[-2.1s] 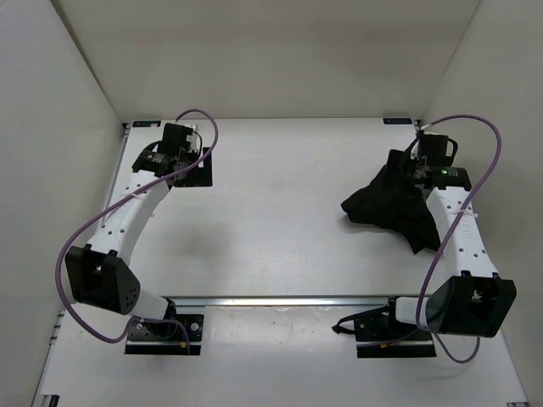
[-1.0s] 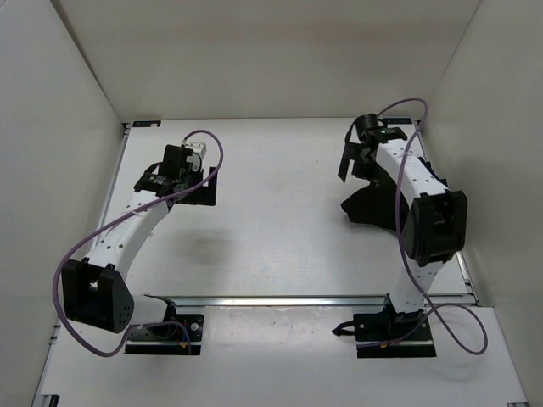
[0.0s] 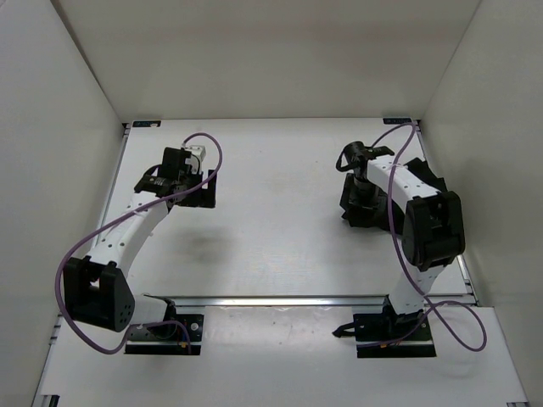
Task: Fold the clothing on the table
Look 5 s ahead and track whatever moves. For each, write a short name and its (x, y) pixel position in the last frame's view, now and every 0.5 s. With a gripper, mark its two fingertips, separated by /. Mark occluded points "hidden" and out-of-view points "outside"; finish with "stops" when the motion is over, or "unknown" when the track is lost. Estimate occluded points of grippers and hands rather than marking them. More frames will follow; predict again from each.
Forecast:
black pleated skirt: (406, 206) (403, 201) (385, 197) (350, 207) (314, 218) (288, 226) stops
robot's left gripper: (186, 199)/(215, 202) (187, 199)/(215, 202) (190, 199)/(218, 201) (191, 192)/(219, 193) (221, 225)/(246, 227) (238, 242)/(249, 243) (217, 237)/(220, 236) (211, 205)/(211, 205) (203, 186)/(207, 185) (192, 196)/(220, 191) (201, 219)/(227, 213)
robot's right gripper: (351, 213)/(372, 217) (360, 204)/(360, 204) (322, 100)/(322, 100) (345, 173)/(345, 173) (339, 219)/(339, 219) (335, 199)/(359, 198) (319, 212)/(340, 208) (329, 215)/(329, 215) (322, 218)/(342, 217) (290, 195)/(308, 184) (277, 208)/(283, 202)

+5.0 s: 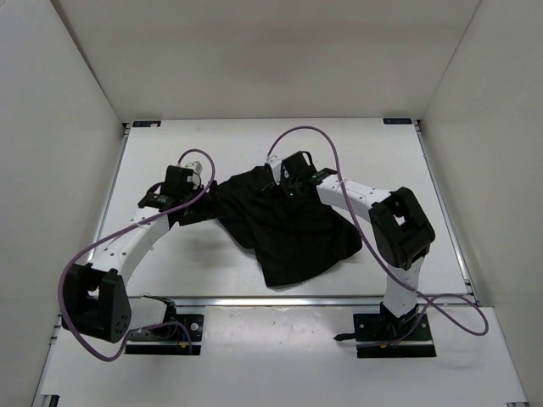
black pleated skirt: (284, 223) (294, 215) (297, 212) (296, 214) (294, 216) (287, 214) (276, 209) (268, 206) (271, 203) stops
robot's left gripper: (200, 219)/(226, 213) (207, 220)/(232, 214) (227, 229)/(251, 227) (243, 262)/(264, 258) (249, 263)/(268, 258) (252, 268)/(271, 264) (236, 265)/(257, 258) (242, 259)/(242, 259) (226, 253)/(241, 249) (222, 255)/(240, 250) (225, 258)/(237, 253)
robot's right gripper: (274, 213)/(287, 201) (298, 182)/(298, 182) (361, 190)/(388, 191) (349, 235)/(372, 239) (353, 251)/(366, 256) (346, 255)/(346, 255) (322, 240)/(322, 240) (329, 243)/(329, 243) (325, 244)/(342, 249) (327, 248)/(336, 251) (327, 249)/(327, 249)

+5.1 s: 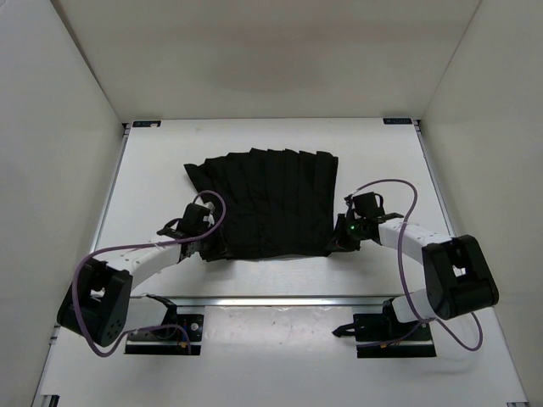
black pleated skirt: (271, 203) (276, 180) (280, 133) (284, 179) (289, 192) (300, 119) (285, 158) (274, 220) (268, 218) stops
robot's left gripper: (228, 256)/(234, 253) (230, 226)/(231, 226) (233, 77)/(233, 77) (232, 231)/(233, 231) (230, 229)/(231, 228) (241, 96)/(242, 96) (235, 206)/(236, 206) (230, 212)/(230, 212) (203, 202)/(229, 197) (236, 210)/(236, 210) (266, 210)/(266, 210)
robot's right gripper: (326, 249)/(326, 249) (330, 222)/(330, 222) (376, 77)/(376, 77) (346, 232)/(346, 232) (343, 229)/(343, 229) (369, 95)/(369, 95) (349, 209)/(349, 209) (341, 214)/(341, 214) (335, 186)/(352, 190) (324, 193)/(324, 193) (299, 199)/(299, 199)

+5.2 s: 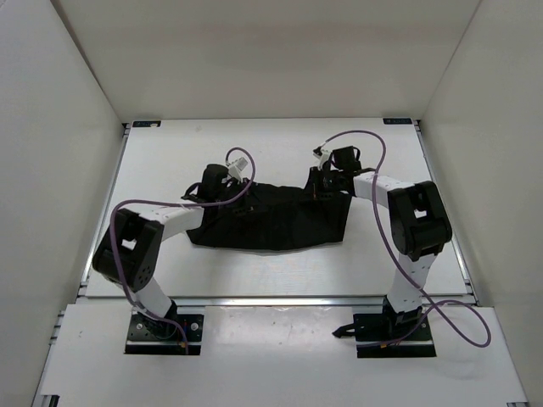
black pleated skirt: (268, 217) (271, 213) (274, 211) (274, 211) (274, 211) (275, 211) (279, 207) (284, 203) (281, 202) (277, 201) (274, 200)
robot's left gripper: (268, 209)/(268, 209) (247, 205)/(247, 205) (243, 203)/(243, 203) (234, 204)/(234, 204) (229, 192)/(229, 192) (222, 222)/(222, 222) (217, 231)/(217, 231) (233, 224)/(233, 224) (271, 220)/(271, 220) (266, 219)/(266, 219) (264, 220)/(264, 220)
robot's right gripper: (299, 200)/(299, 200) (310, 201)/(310, 201) (318, 199)/(318, 199) (330, 198)/(330, 198) (335, 186)/(351, 188) (336, 219)/(353, 223) (337, 218)/(338, 218) (348, 200)/(348, 200) (299, 173)/(299, 173) (277, 200)/(277, 200) (252, 201)/(252, 201)

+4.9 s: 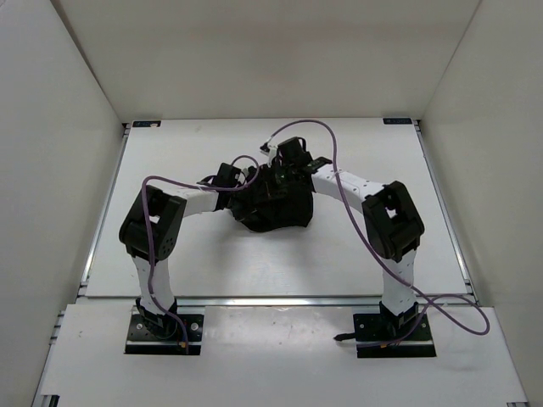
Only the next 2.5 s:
robot's left gripper: (264, 220)/(264, 220) (252, 221)/(252, 221) (227, 195)/(227, 195) (259, 215)/(259, 215) (250, 227)/(250, 227) (222, 187)/(249, 187)
robot's right gripper: (253, 203)/(253, 203) (246, 203)/(257, 202) (270, 169)/(270, 169) (288, 207)/(288, 207) (282, 217)/(282, 217) (306, 169)/(318, 168)

